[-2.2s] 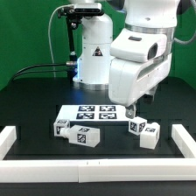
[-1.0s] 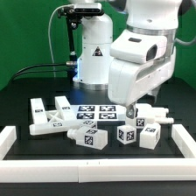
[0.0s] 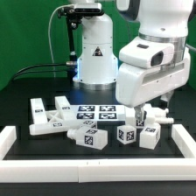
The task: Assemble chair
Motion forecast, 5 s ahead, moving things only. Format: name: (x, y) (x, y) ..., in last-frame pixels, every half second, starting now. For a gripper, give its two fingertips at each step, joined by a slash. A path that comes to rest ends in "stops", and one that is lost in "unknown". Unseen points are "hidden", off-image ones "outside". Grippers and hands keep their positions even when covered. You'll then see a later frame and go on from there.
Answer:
white chair leg: (150, 136) (150, 136) (150, 136) (150, 136) (150, 136) (150, 136) (151, 124) (148, 103) (139, 100) (127, 107) (115, 114)
gripper: (143, 118)/(162, 109) (141, 113)/(169, 108) (135, 112)/(166, 113) (136, 118)/(166, 120) (140, 126)/(170, 129) (142, 128)/(166, 130) (148, 128)/(161, 129) (138, 91)/(152, 90) (135, 91)/(148, 90) (106, 97)/(117, 96) (102, 107)/(114, 105)

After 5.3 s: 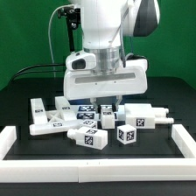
white chair leg: (89, 138) (89, 138) (89, 138) (89, 138) (89, 138) (89, 138) (88, 138) (80, 141) (59, 146) (56, 146) (56, 146)
white cube nut: (89, 128) (89, 128) (89, 128) (89, 128) (89, 128) (89, 128) (89, 128) (94, 128) stops
gripper: (100, 113)/(111, 112) (95, 111)/(118, 108) (93, 106)/(119, 100) (82, 115)/(108, 107) (86, 124)/(112, 115) (80, 140)/(103, 129) (83, 141)/(103, 131) (78, 144)/(88, 139) (52, 148)/(64, 143) (46, 145)/(72, 135) (77, 128)/(104, 119)

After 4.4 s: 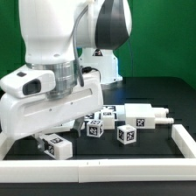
white chair leg: (108, 119) (108, 119) (108, 119) (108, 119) (108, 119) (108, 119) (108, 119) (105, 116) stops
white cube nut: (126, 134) (126, 134) (126, 134) (126, 134) (126, 134) (122, 124) (114, 117) (100, 107) (104, 104) (123, 103) (151, 101)
gripper: (47, 149)/(68, 141) (67, 128)/(95, 118) (92, 127)/(118, 118) (113, 133)/(138, 124) (114, 139)/(134, 132) (115, 128)/(125, 125) (107, 118)/(117, 115) (91, 107)/(101, 106) (94, 108)/(104, 106) (137, 101)/(147, 100) (144, 100)/(155, 100)

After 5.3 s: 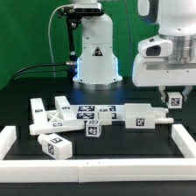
white cube nut: (174, 100) (182, 113) (187, 120) stops
gripper: (167, 100)/(178, 100) (177, 115)/(188, 115) (181, 121)/(192, 121) (175, 117)/outside (167, 107)/(194, 105) (167, 107)/(193, 106) (166, 106)/(193, 104) (165, 110)/(180, 102) (170, 116)/(173, 104) (167, 122)/(168, 110) (166, 128)/(168, 116)

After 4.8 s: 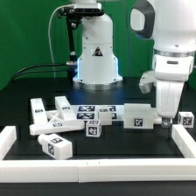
white chair seat with pegs: (143, 116) (142, 116) (141, 116) (134, 101) (131, 93) (132, 96) (134, 98) (135, 101) (133, 115) (136, 126) (135, 128)
gripper: (167, 126)/(168, 114) (165, 131)/(167, 119) (165, 127)/(166, 123) (162, 113)/(163, 111) (155, 106)/(157, 103) (131, 103)/(135, 101) (132, 105)/(136, 103) (130, 115)/(135, 114) (119, 127)/(125, 127) (126, 139)/(132, 138) (112, 135)/(139, 132)

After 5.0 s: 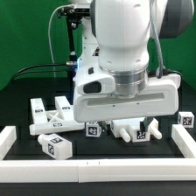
white chair seat with pegs: (135, 128) (135, 128) (135, 128) hidden hidden hidden (138, 123) (145, 127) (153, 132) (155, 138) (154, 140)
gripper: (112, 135)/(139, 132) (113, 128)/(145, 126) (105, 129)/(136, 131) (106, 134)/(137, 137) (111, 138)/(141, 141) (122, 139)/(129, 139) (121, 123)/(127, 123) (128, 113)/(135, 113) (133, 99)/(140, 99) (132, 109)/(139, 108) (130, 112)/(137, 112)

